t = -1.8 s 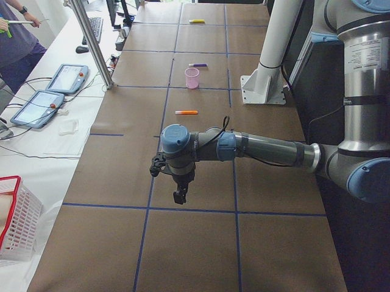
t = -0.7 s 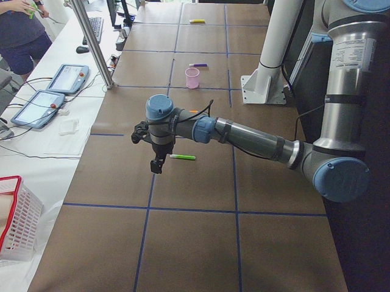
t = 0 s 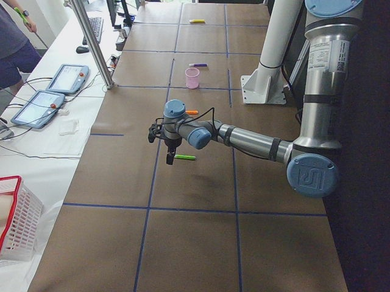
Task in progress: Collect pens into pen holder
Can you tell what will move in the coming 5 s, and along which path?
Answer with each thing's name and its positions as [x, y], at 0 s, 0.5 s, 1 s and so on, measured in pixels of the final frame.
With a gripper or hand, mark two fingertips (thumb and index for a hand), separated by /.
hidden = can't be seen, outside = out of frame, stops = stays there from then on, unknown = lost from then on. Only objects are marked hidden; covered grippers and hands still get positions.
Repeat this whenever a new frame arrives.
green pen: [183, 157] [183, 157] [183, 157] [183, 157] [183, 156] [177, 139] [169, 112] [167, 89] [172, 74] [183, 67] [186, 68]
human hand on the right: [30, 28]/[35, 32] [27, 33]/[31, 37] [24, 37]/[27, 41] [21, 40]/[25, 44] [20, 39]/[24, 43] [19, 38]/[23, 43] [19, 38]/[23, 43] [23, 35]/[26, 40] [26, 32]/[30, 36] outside outside
robot's left gripper: [170, 164]/[174, 149] [177, 162]/[180, 149] [178, 160]/[181, 148] [179, 159]/[180, 152] [179, 159]/[180, 154] [176, 153]/[177, 151] [165, 119]/[166, 116] [161, 86]/[162, 83] [170, 75]/[170, 73] [180, 69]/[180, 66] [185, 69]/[185, 67]

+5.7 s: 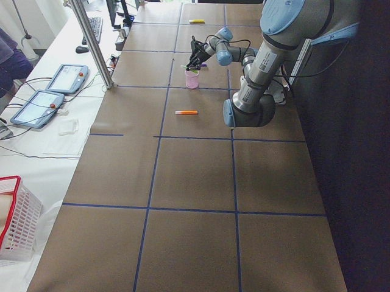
yellow pen: [197, 21] [197, 21] [197, 21] [197, 21] [197, 21] [197, 21] [197, 21] [197, 21] [197, 21] [193, 20] [188, 21]
human hand on the left: outside outside outside outside outside outside outside outside [43, 42]/[40, 47] [51, 35]/[48, 39] [48, 30]/[46, 34]
robot's left gripper: [187, 71]/[187, 68] [189, 71]/[188, 61] [186, 75]/[187, 66] [182, 88]/[187, 78] [182, 92]/[189, 81] stops
robot's right gripper: outside outside outside [204, 3]/outside [198, 13]/[198, 8] [195, 20]/[194, 16] [195, 21]/[194, 18] [195, 22]/[194, 20] [195, 22]/[194, 20] [193, 21]/[193, 21] [183, 15]/[183, 14]

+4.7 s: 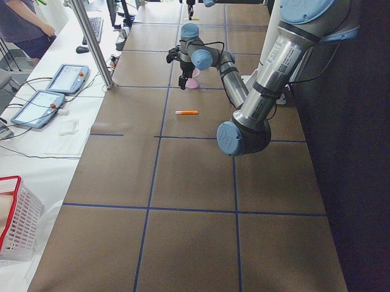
yellow pen: [192, 19] [186, 22] [179, 24] [173, 27] hidden hidden hidden hidden hidden hidden hidden
human hand on the left: [54, 32]/[51, 36] [45, 29]/[43, 33] [37, 26]/[34, 30] [28, 23]/[26, 26] outside outside outside [9, 52]/[10, 57] [17, 41]/[20, 46] [26, 28]/[30, 35] [16, 17]/[20, 24]
human hand on the right: outside outside outside outside outside outside [37, 34]/[41, 40] [38, 25]/[44, 30] outside outside outside
robot's left gripper: [183, 90]/[190, 79] [183, 90]/[190, 79] [184, 90]/[190, 80] [185, 90]/[191, 80] [185, 91]/[191, 80] [185, 91]/[191, 80] [185, 91]/[191, 80] [185, 91]/[191, 80] [185, 91]/[191, 80] [190, 95]/[193, 84] [190, 103]/[191, 93]
robot's right gripper: [190, 20]/[189, 19] [180, 10]/[180, 9] [171, 7]/[171, 6] [170, 25]/[170, 24] [176, 45]/[177, 44] [182, 56]/[182, 55] [186, 62]/[186, 61] [187, 65]/[187, 62] [187, 63]/[189, 57] [182, 52]/[185, 45] [180, 37]/[180, 30]

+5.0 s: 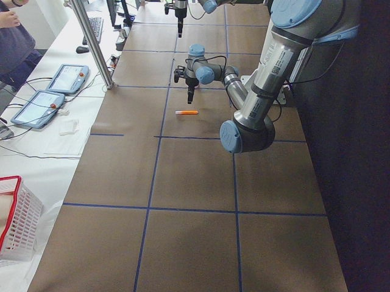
orange pen: [186, 113] [186, 113] [186, 113] [186, 113] [181, 104] [176, 95] [174, 83] [181, 65] [188, 58] [187, 61] [186, 63]
robot's left gripper: [190, 104]/[191, 94] [188, 110]/[189, 101] [186, 115]/[187, 107] [184, 115]/[185, 110] [183, 114]/[183, 112] [176, 106]/[177, 104] [168, 84]/[168, 81] [177, 63]/[178, 61] [185, 57]/[186, 55] [184, 61]/[185, 59] [183, 62]/[184, 61]

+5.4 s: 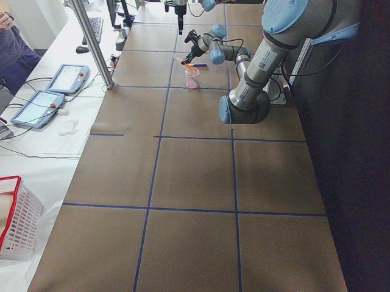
orange pen: [186, 64] [188, 66] [189, 68] [191, 71] [192, 73] stops
human hand on the left: [9, 17]/[12, 23] [21, 15]/[27, 21] [28, 11]/[34, 17] [32, 8]/[37, 12] [36, 4]/[41, 8] [36, 13]/[40, 18] [33, 31]/[36, 36] [30, 43]/[34, 49] stops
robot's left gripper: [182, 64]/[183, 63] [184, 66]/[185, 64] [185, 66]/[188, 62] [186, 62]/[192, 54] [183, 72]/[189, 63] [178, 86]/[183, 75] [177, 86]/[183, 75] [177, 86]/[183, 75] [177, 86]/[183, 75] [177, 85]/[183, 75] [177, 88]/[183, 78]
robot's right gripper: [180, 34]/[179, 28] [180, 34]/[180, 28] [180, 34]/[180, 28] [181, 35]/[180, 28] [184, 41]/[184, 35] [191, 51]/[191, 45] [194, 60]/[194, 53] [196, 66]/[196, 60] [197, 67]/[197, 63] [197, 65]/[197, 64] [188, 53]/[188, 52]

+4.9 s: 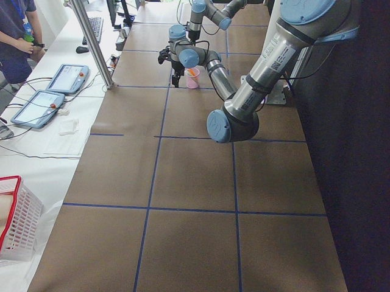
human hand on the left: [30, 44]/[34, 50] [28, 45]/[31, 51] [28, 43]/[30, 50] [32, 35]/[34, 41] [35, 27]/[39, 33] [37, 25]/[40, 31] [37, 26]/[41, 32] [38, 25]/[42, 30] [39, 35]/[41, 40] [38, 52]/[38, 56] [38, 64]/[37, 68]
human hand on the right: [35, 47]/[32, 52] [37, 53]/[36, 57] [38, 53]/[38, 58] [37, 44]/[38, 49] [35, 34]/[37, 40] outside outside [38, 16]/[41, 22] [35, 15]/[39, 21] [32, 13]/[36, 19] [29, 12]/[34, 17]
robot's left gripper: [177, 87]/[183, 76] [178, 93]/[183, 82] [179, 96]/[183, 86] [179, 96]/[183, 86] [179, 96]/[183, 86] [179, 96]/[183, 85] [179, 95]/[184, 85] [179, 94]/[184, 84] [175, 96]/[180, 85] [164, 107]/[171, 95] [149, 140]/[159, 126]
robot's right gripper: [191, 58]/[191, 56] [180, 47]/[180, 45] [180, 49]/[181, 48] [182, 56]/[183, 55] [186, 61]/[186, 60] [186, 63]/[187, 62] [187, 65]/[188, 60] [186, 60]/[189, 54] [186, 48]/[189, 41] [182, 29]/[181, 22] [185, 6]/outside

